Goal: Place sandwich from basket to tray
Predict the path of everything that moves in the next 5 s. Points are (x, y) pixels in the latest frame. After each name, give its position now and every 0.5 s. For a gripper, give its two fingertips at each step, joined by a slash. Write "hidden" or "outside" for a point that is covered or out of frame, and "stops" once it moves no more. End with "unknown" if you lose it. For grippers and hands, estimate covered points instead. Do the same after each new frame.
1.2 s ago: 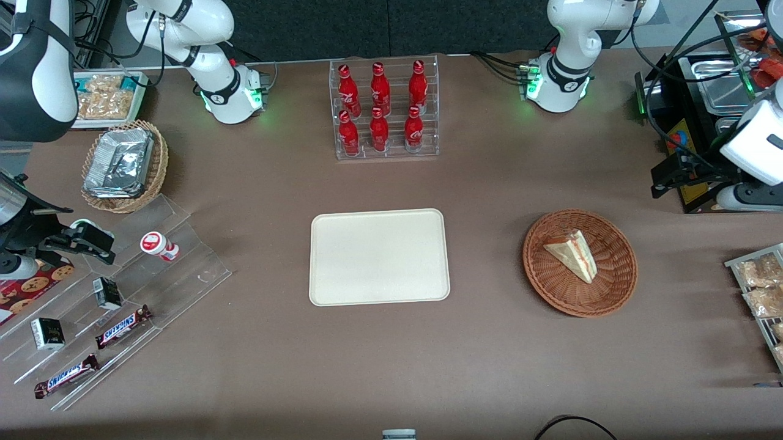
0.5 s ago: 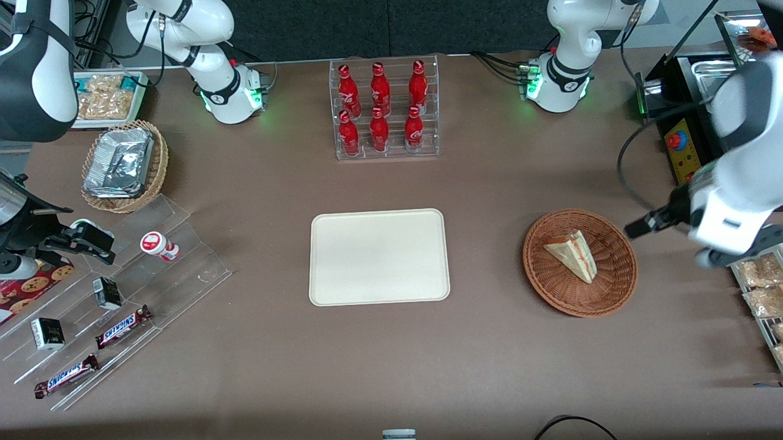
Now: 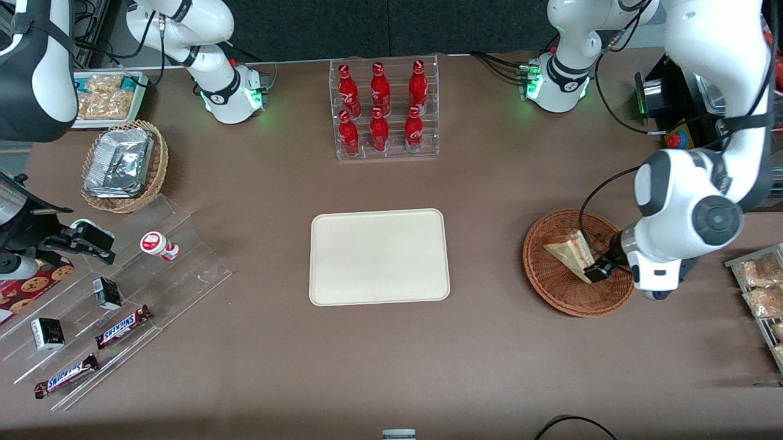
triangular sandwich: (574, 255) (574, 255) (574, 255) (512, 250) (448, 245) (392, 243) (379, 251) hidden (378, 249) stops
gripper: (589, 270)/(613, 244) (573, 269)/(592, 244) (565, 261)/(578, 245) (564, 253)/(569, 249) (460, 224)/(466, 222) (387, 232)/(393, 231) (378, 245)/(384, 245) (368, 249)/(395, 245) (417, 246)/(455, 237) (532, 221)/(572, 217) (613, 178)/(657, 174)

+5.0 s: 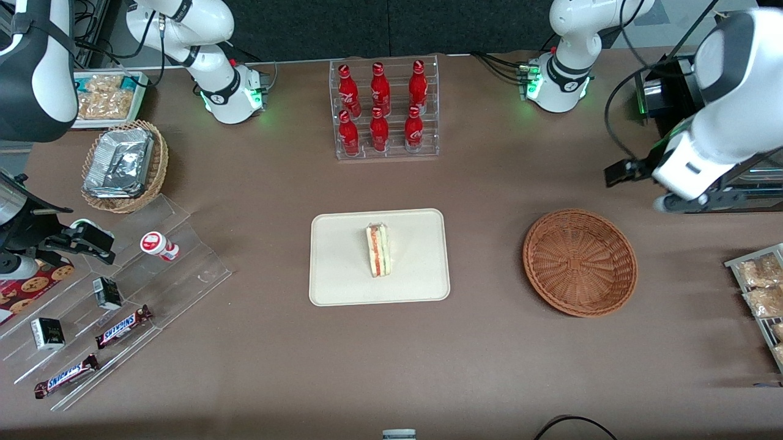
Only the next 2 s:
gripper: (609, 182)/(653, 177) (660, 147)/(711, 140) (657, 150)/(708, 143) (638, 149)/(691, 146) (640, 150)/(693, 146)

